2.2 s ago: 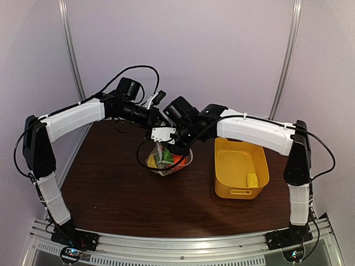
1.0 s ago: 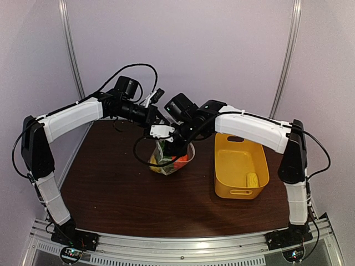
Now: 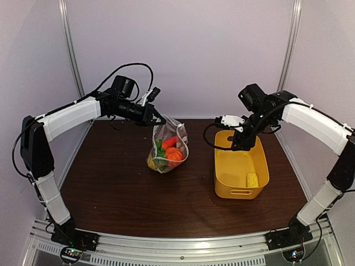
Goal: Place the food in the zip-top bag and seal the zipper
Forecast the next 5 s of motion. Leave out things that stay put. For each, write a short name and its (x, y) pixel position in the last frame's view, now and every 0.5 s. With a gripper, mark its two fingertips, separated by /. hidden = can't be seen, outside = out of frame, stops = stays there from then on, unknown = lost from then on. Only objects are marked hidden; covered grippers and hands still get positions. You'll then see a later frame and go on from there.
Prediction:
robot's right gripper: (232, 150)/(235, 138) (248, 176)/(252, 165) (249, 184)/(254, 175) (242, 186)/(247, 178) (241, 178)/(247, 169) (245, 184)/(253, 174) (236, 183)/(243, 175) (249, 173)/(251, 159) (258, 181)/(254, 166) (256, 192)/(250, 178) (244, 175)/(246, 162)

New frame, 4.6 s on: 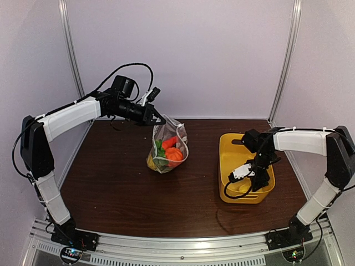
yellow toy corn: (248, 186) (250, 180) (251, 177) (253, 174) (254, 173) (255, 178) (254, 179) (256, 181) (256, 179) (255, 162) (238, 130)
robot's right gripper: (254, 191)/(249, 177) (243, 173)/(246, 160) (240, 172)/(248, 162) (243, 172)/(251, 164) (245, 170)/(254, 161) (246, 172)/(255, 165) (242, 172)/(251, 162) (249, 179)/(258, 170) (247, 176)/(253, 171) (246, 157)/(251, 152) (231, 121)/(235, 115)

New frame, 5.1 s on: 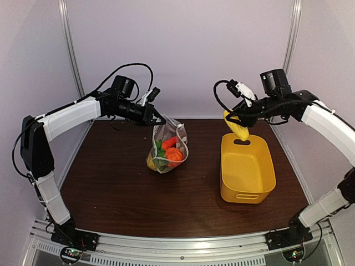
clear polka-dot zip-top bag: (168, 146) (168, 148) (166, 153) (163, 156) (162, 159) (162, 161) (162, 168) (164, 174) stops
yellow toy corn: (236, 125) (193, 120) (160, 134) (145, 149) (153, 155) (168, 155) (176, 166) (180, 174) (182, 176) stops
orange toy pumpkin: (174, 156) (173, 159) (168, 165) (163, 169) (161, 171) (163, 173) (160, 183) (162, 190) (164, 191) (165, 190) (168, 189)
toy carrot with green leaves: (167, 144) (167, 147) (165, 151) (164, 155) (162, 157) (159, 160) (157, 167) (160, 173) (161, 175) stops
robot's left gripper: (165, 123)/(165, 123) (167, 123)/(167, 123) (164, 128)/(164, 128) (160, 128)/(160, 128) (160, 133)/(160, 133) (159, 133)/(159, 133) (162, 145)/(162, 145) (165, 153)/(165, 153) stops
robot's right gripper: (226, 118)/(231, 112) (176, 117)/(177, 107) (144, 132)/(143, 120) (131, 159)/(126, 146) (146, 166)/(141, 154) (163, 157)/(154, 130) (198, 147)/(194, 124) (193, 169)/(190, 152) (185, 175)/(182, 160) (181, 166)/(180, 160) (183, 170)/(182, 162)

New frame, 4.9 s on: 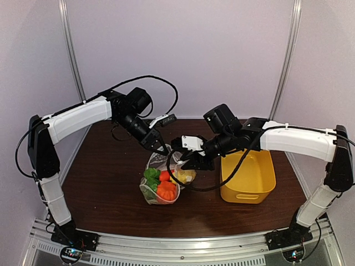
clear polka-dot zip-top bag: (166, 175) (169, 171) (173, 167) (174, 165) (176, 162) (169, 158) (173, 165) (175, 166) (176, 167) stops
yellow toy corn: (183, 176) (187, 171) (191, 165) (191, 164) (192, 162) (186, 161) (191, 167) (194, 168) (195, 168) (197, 165) (197, 164)
orange toy pumpkin: (167, 191) (170, 184) (173, 178) (173, 176) (172, 171) (165, 156) (170, 173) (172, 175) (174, 175) (177, 176) (178, 176)
toy carrot with green leaves: (163, 176) (165, 171) (168, 165) (168, 163) (168, 160) (162, 154) (165, 159) (167, 160) (168, 160) (170, 161) (172, 162)
robot's left gripper: (167, 154)/(167, 154) (166, 154)/(167, 154) (142, 144)/(145, 163) (139, 162)/(145, 177) (146, 167)/(147, 169) (133, 149)/(133, 149) (132, 141)/(143, 158) (166, 114)/(178, 134) (190, 119)/(195, 128) (194, 125)/(199, 134) (196, 126)/(202, 135)
robot's right gripper: (182, 169)/(181, 160) (184, 164)/(184, 163) (195, 148)/(195, 148) (196, 147)/(196, 146) (198, 144)/(198, 144) (202, 139)/(202, 139) (197, 144)/(197, 144) (199, 146)/(199, 146) (201, 145)/(201, 145) (201, 143)/(201, 143) (201, 142)/(201, 142)

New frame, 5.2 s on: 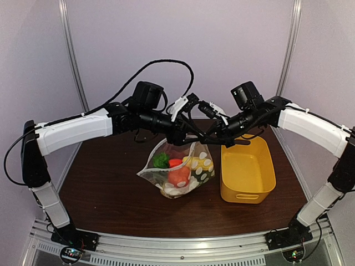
clear polka-dot zip-top bag: (178, 167) (178, 167) (179, 167) (180, 166) (180, 166) (182, 165) (185, 162) (188, 159) stops
yellow toy corn: (197, 163) (198, 164) (199, 166) (199, 168) (200, 168) (201, 167) (204, 164) (207, 162) stops
orange toy pumpkin: (179, 176) (179, 176) (178, 175) (177, 174) (177, 175) (179, 173) (181, 168) (183, 165) (185, 165) stops
toy carrot with green leaves: (172, 162) (172, 162) (172, 161) (172, 159) (172, 160) (174, 158) (177, 155) stops
robot's left gripper: (197, 130)/(202, 139) (200, 133)/(202, 137) (200, 134)/(201, 136) (200, 136)/(201, 138) (200, 137)/(202, 140) (202, 137)/(203, 140) (203, 137)/(203, 138) (197, 140)/(197, 142) (173, 142)/(174, 143) (157, 147)/(157, 148) (148, 149)/(149, 150)
robot's right gripper: (201, 142)/(201, 142) (201, 142)/(201, 142) (203, 143)/(203, 142) (203, 143)/(203, 141) (204, 141)/(204, 141) (205, 141)/(205, 141) (208, 138)/(208, 138) (215, 136)/(215, 136) (217, 132)/(217, 132) (219, 131)/(219, 131) (219, 130)/(219, 130)

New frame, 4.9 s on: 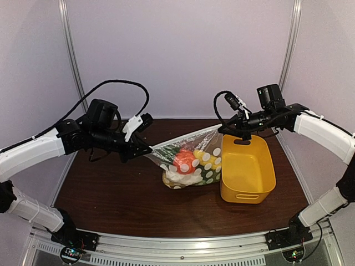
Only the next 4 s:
clear polka-dot zip-top bag: (190, 158) (189, 158) (189, 158) (183, 162) (177, 142) (177, 142) (179, 142) (175, 141) (176, 180)
yellow toy corn: (207, 160) (206, 160) (206, 160) (197, 168) (187, 151) (188, 149) (192, 145) (194, 139) hidden
orange toy pumpkin: (185, 163) (185, 163) (185, 163) (177, 163) (173, 142) (174, 144) (178, 144) (178, 141) (181, 182)
toy carrot with green leaves: (179, 152) (179, 152) (179, 153) (174, 154) (173, 132) (171, 133) (171, 134) (169, 133) (170, 170)
robot's left gripper: (149, 149)/(150, 150) (146, 149)/(147, 150) (145, 150)/(145, 151) (155, 135)/(156, 137) (163, 110)/(164, 111) (163, 118)/(164, 119) (160, 118)/(162, 120) (124, 93)/(140, 104) (119, 95)/(137, 105)
robot's right gripper: (219, 130)/(219, 130) (219, 130)/(219, 130) (219, 130)/(219, 130) (216, 124)/(217, 120) (217, 126)/(221, 115) (200, 131)/(204, 115) (191, 129)/(191, 129) (184, 126)/(184, 126) (187, 188)/(186, 181)

